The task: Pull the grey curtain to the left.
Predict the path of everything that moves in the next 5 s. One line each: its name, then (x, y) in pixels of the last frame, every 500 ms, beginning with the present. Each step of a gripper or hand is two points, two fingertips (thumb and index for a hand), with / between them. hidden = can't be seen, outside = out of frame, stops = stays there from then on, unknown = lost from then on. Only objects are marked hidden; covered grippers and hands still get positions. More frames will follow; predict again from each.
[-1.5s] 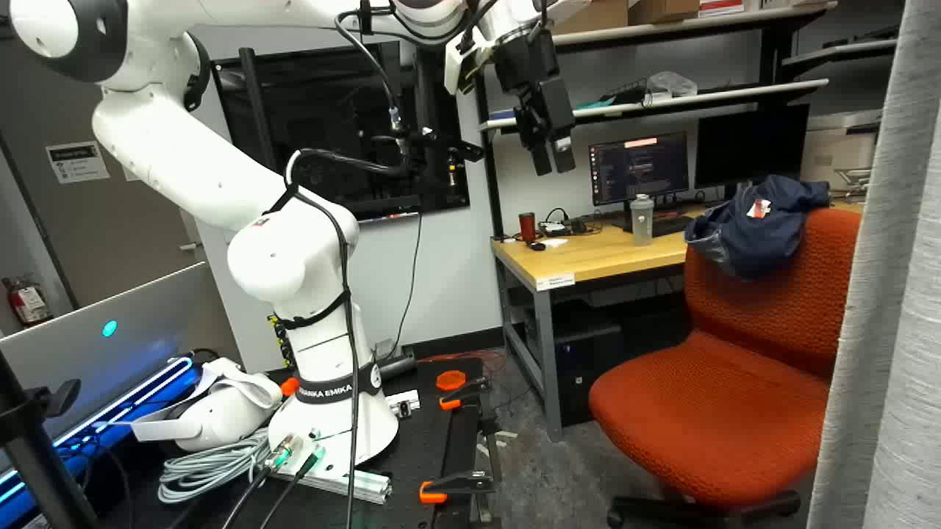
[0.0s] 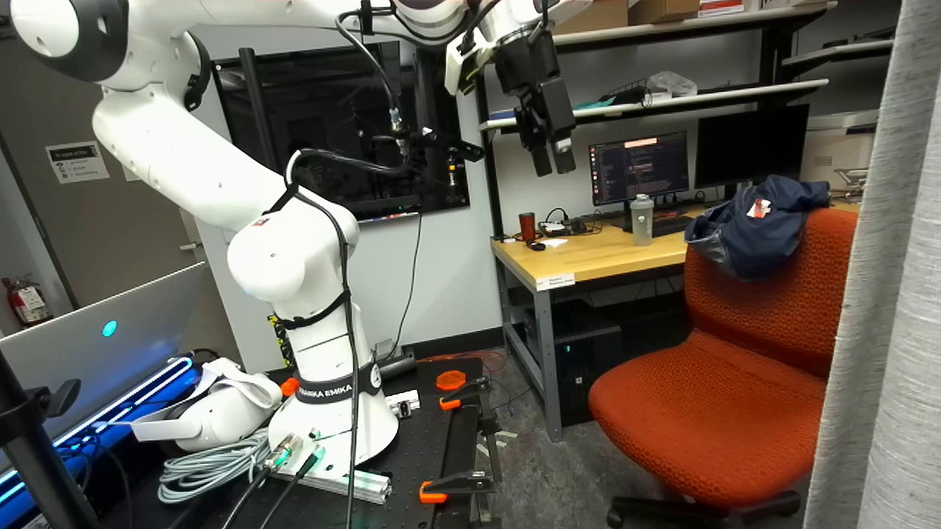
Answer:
grey curtain: (894, 294) (894, 294) (894, 294) (894, 294) (894, 294) (894, 294) (895, 294) (900, 301) (915, 353) (925, 390) (888, 301)
gripper: (568, 169)/(547, 173) (599, 116)/(577, 129) (649, 76)/(624, 92) (651, 76)/(626, 92) (679, 61)/(656, 81) outside/(733, 36) outside outside outside outside outside

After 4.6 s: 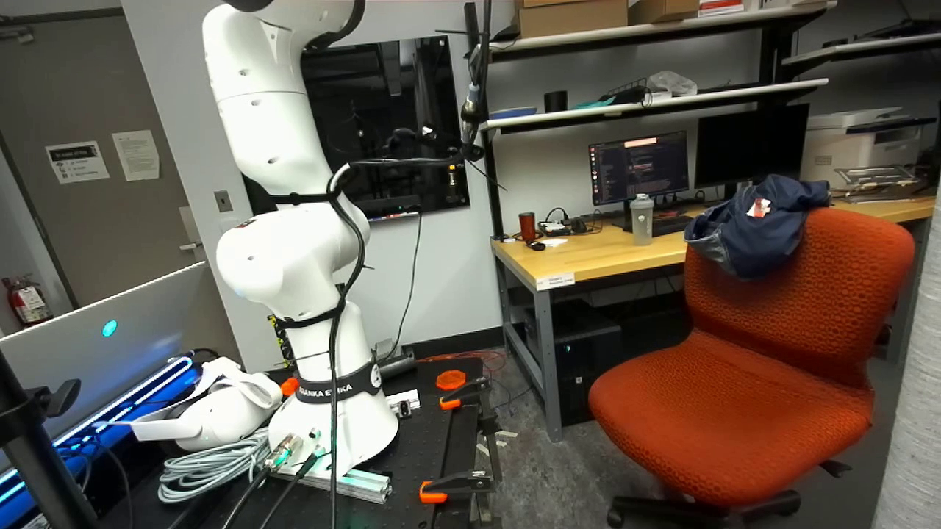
grey curtain: (926, 394) (878, 278) (837, 263) (797, 255) (775, 252) (754, 250) (732, 255) (713, 258) (710, 254) (703, 254) (698, 256)
human hand: outside outside outside (188, 187)/(212, 175) (196, 196)/(217, 184) (204, 205)/(223, 193) (190, 216)/(207, 205) (160, 219)/(174, 208) (154, 220)/(171, 209) (163, 225)/(179, 213) (160, 226)/(176, 215)
gripper: outside outside outside (625, 9)/(624, 9) (566, 41)/(565, 41) (526, 54)/(526, 54) (498, 61)/(498, 62) (473, 58)/(472, 58) (444, 52)/(443, 53) (433, 50)/(433, 50) (432, 50)/(432, 51)

